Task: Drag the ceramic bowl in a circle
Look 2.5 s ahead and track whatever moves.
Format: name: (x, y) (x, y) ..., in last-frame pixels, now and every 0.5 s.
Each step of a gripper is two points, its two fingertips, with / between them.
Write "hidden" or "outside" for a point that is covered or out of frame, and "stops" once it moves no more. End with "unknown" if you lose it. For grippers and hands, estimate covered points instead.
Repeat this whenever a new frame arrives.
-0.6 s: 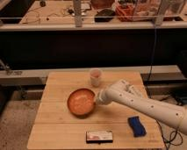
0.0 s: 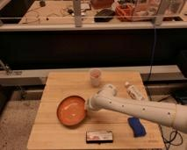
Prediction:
orange ceramic bowl: (72, 111) (61, 111) (63, 100) (70, 96) (80, 97) (82, 104)
robot's right gripper: (86, 110)/(85, 109) (76, 106)/(75, 106) (77, 96)/(76, 96) (85, 95)/(84, 95) (95, 97)/(94, 97) (94, 106)/(93, 106)

